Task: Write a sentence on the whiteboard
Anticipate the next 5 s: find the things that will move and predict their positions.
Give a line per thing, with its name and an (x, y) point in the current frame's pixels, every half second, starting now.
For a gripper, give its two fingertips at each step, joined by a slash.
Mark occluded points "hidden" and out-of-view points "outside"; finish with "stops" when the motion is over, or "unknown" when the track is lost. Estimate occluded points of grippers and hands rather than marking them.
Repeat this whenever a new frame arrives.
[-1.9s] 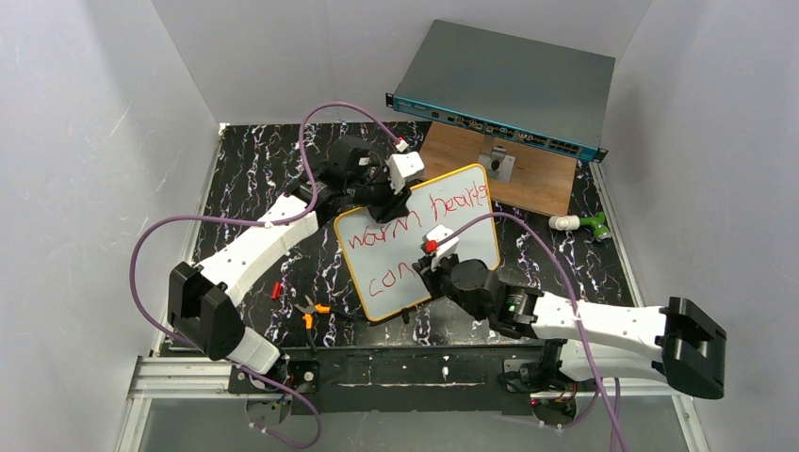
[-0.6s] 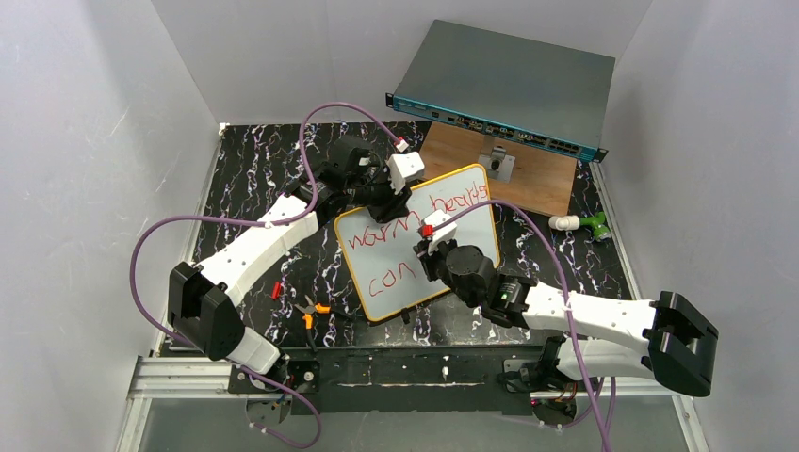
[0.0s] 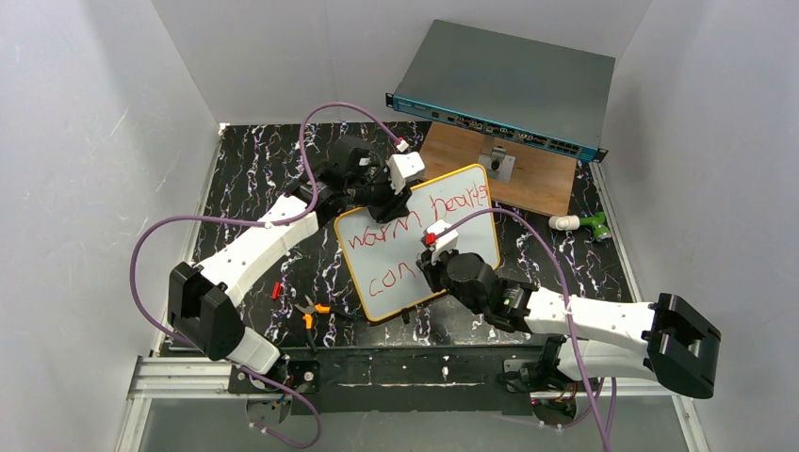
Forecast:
red marker pen: (424, 265) (424, 260) (423, 253) (428, 253) (434, 259) (440, 264) (442, 259) (447, 250) stops
robot's right gripper: (418, 259)/(420, 258) (418, 254)/(420, 253) (417, 243)/(418, 242) (422, 241)/(423, 239) (430, 254)/(431, 253) (435, 258)/(437, 257) (434, 250)/(436, 249) (439, 243)/(441, 242) (446, 238)/(447, 237) (445, 236)/(446, 235) (433, 235)/(434, 234)

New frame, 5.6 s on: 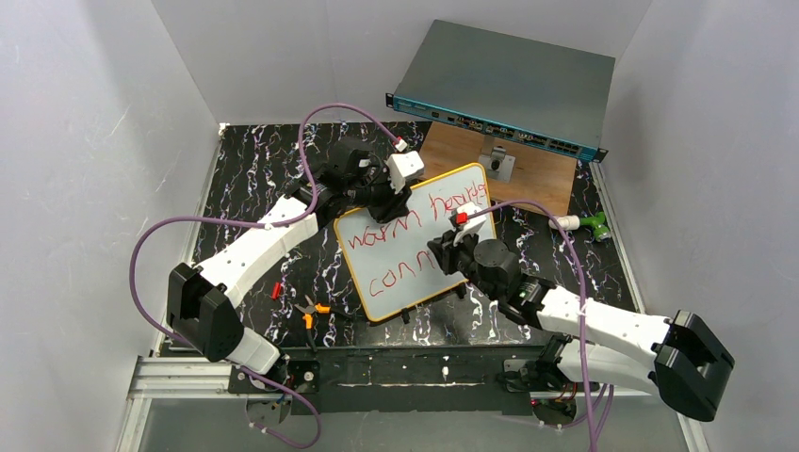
red marker pen: (438, 248) (456, 257) (477, 246) (479, 240) (473, 235) (464, 230) (456, 239) (461, 251) (476, 251) (480, 241) (477, 240)
robot's right gripper: (430, 240)/(432, 239) (451, 251)/(453, 250) (472, 237)/(474, 236) (474, 233)/(475, 232) (465, 226)/(467, 225) (455, 223)/(456, 222) (450, 235)/(451, 234) (459, 246)/(460, 245) (472, 245)/(474, 244) (472, 235)/(474, 235) (469, 232)/(471, 232)

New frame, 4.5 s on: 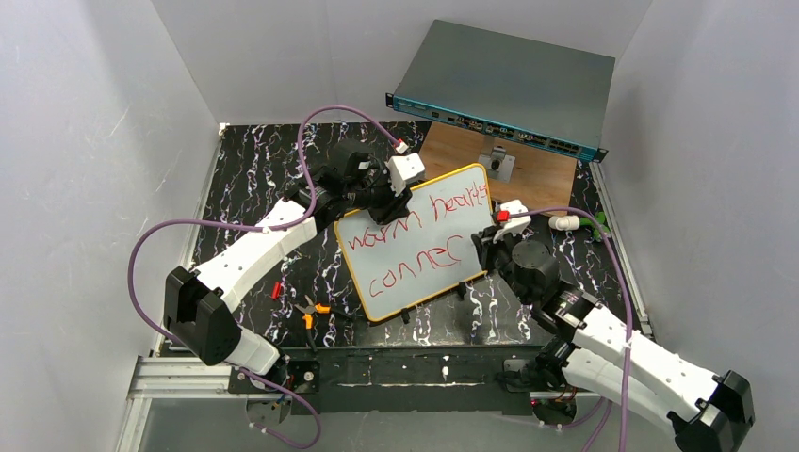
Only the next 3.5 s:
red marker pen: (481, 241) (477, 240) (476, 238) (477, 237) (481, 233) (480, 226) (480, 220) (479, 214)
robot's right gripper: (474, 233)/(476, 233) (470, 234)/(471, 234) (469, 231)/(471, 230) (469, 229)/(471, 228) (478, 224)/(480, 224) (485, 222)/(487, 221) (479, 214)/(481, 214) (473, 205)/(475, 205)

